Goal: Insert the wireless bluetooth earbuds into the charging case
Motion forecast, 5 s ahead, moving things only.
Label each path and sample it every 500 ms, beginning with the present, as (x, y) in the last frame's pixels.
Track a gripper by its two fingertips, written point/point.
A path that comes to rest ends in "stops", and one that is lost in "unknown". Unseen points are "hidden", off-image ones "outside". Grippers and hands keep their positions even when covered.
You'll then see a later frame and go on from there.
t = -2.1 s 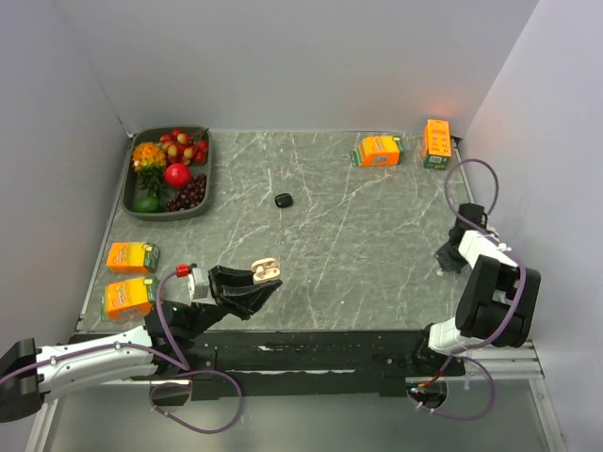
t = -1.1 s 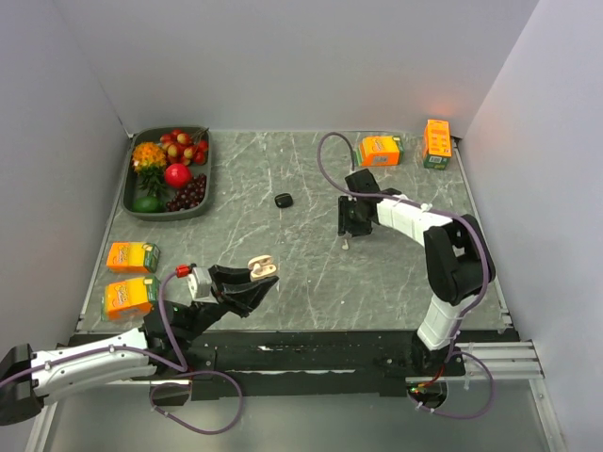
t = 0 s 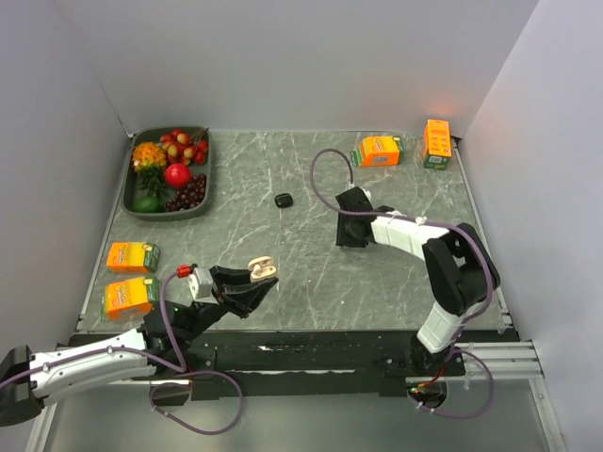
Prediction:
beige earbud: hidden hidden hidden hidden (351, 239) (351, 239) (351, 239) (351, 240) (351, 244) (351, 251) (351, 257)
robot's right gripper: (340, 243)/(350, 244) (338, 246)/(350, 247) (341, 248)/(350, 249) (344, 246)/(347, 246) (343, 238)/(343, 238) (348, 228)/(360, 228) (341, 232)/(358, 229) (342, 241)/(355, 239) (345, 241)/(348, 241) (340, 244)/(353, 245) (343, 256)/(354, 260)

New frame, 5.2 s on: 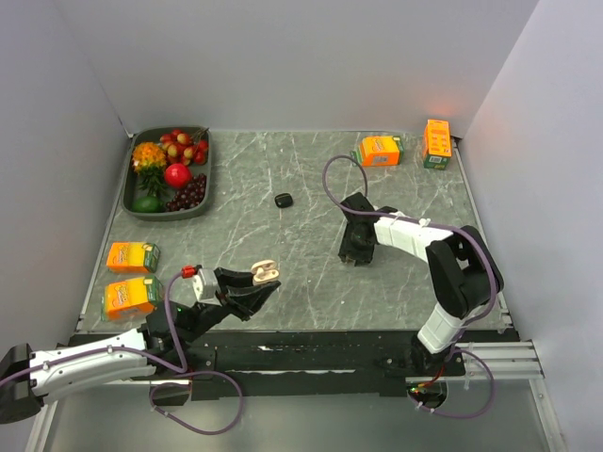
beige earbud: (351, 260) (350, 260) (349, 256) (341, 225) hidden hidden hidden hidden (261, 268) stops
robot's right gripper: (344, 259)/(356, 263) (350, 256)/(360, 259) (353, 256)/(355, 257) (346, 219)/(349, 220) (299, 236)/(300, 234) (279, 252)/(280, 250) (270, 259)/(271, 256) (268, 255)/(270, 253) (263, 261)/(265, 258) stops

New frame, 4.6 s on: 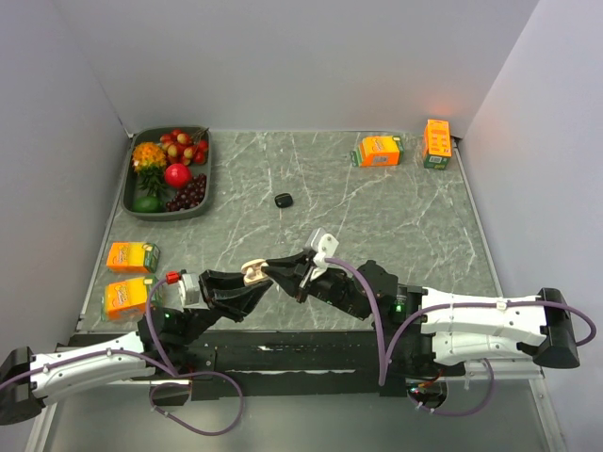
robot's right gripper: (262, 265)/(264, 263) (262, 265)/(263, 262) (263, 265)/(265, 263) (267, 262)/(270, 259) (267, 261)/(269, 258) (264, 264)/(266, 260) (263, 267)/(271, 257) (264, 267)/(270, 258) (270, 260)/(281, 247) (275, 251)/(292, 238) (266, 262)/(281, 252)

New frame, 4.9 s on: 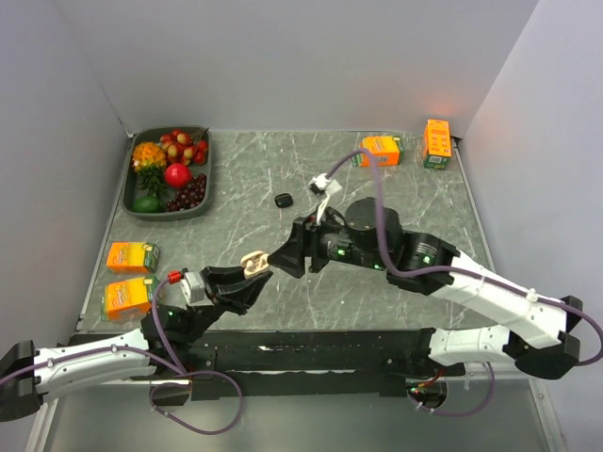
robot's right gripper: (268, 258)/(283, 248) (265, 270)/(280, 261) (263, 262)/(278, 253) (263, 259)/(274, 253) (265, 256)/(270, 253) (266, 254)/(269, 253) (269, 251)/(272, 249) (272, 254)/(274, 251) (272, 254)/(275, 251) (270, 256)/(273, 253) (270, 260)/(272, 257)

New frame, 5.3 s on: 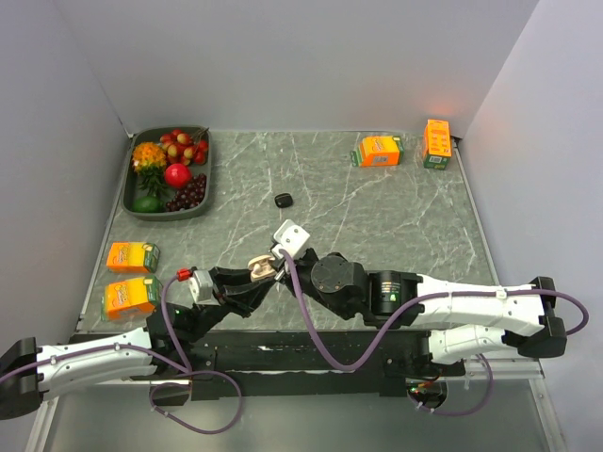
robot's right gripper: (270, 259)/(273, 256) (272, 261)/(275, 258) (268, 267)/(279, 254) (274, 251)/(285, 240) (281, 256)/(281, 256) (277, 268)/(290, 254) (278, 268)/(306, 241) (279, 261)/(310, 238) (275, 262)/(306, 239) (273, 264)/(303, 241) (267, 265)/(297, 241)

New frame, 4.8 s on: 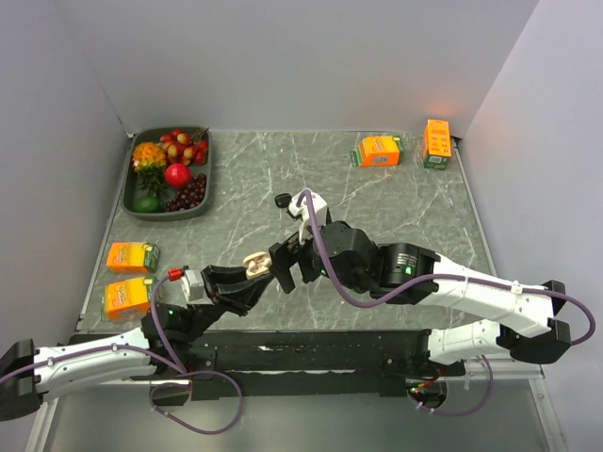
beige charging case: (258, 266) (258, 266) (259, 267) (260, 268) (260, 268) (261, 269) (262, 269) (262, 269) (263, 269) (267, 268) (269, 272)
beige earbud: (264, 266) (264, 266) (265, 266) hidden hidden hidden hidden hidden (269, 270) (273, 269) (275, 273)
robot's left gripper: (269, 265)/(274, 273) (270, 265)/(274, 273) (271, 266)/(275, 274) (272, 266)/(276, 274) (272, 266)/(276, 274) (272, 266)/(276, 275) (273, 268)/(278, 276) (274, 268)/(278, 276) (274, 268)/(278, 276) (277, 268)/(281, 276) (280, 270)/(285, 278)
robot's right gripper: (270, 265)/(299, 241) (269, 262)/(300, 237) (262, 255)/(293, 231) (250, 264)/(279, 237) (254, 263)/(282, 237) (255, 258)/(285, 233) (256, 262)/(285, 236) (258, 262)/(287, 239) (271, 257)/(301, 234) (269, 232)/(269, 232) (262, 255)/(262, 255)

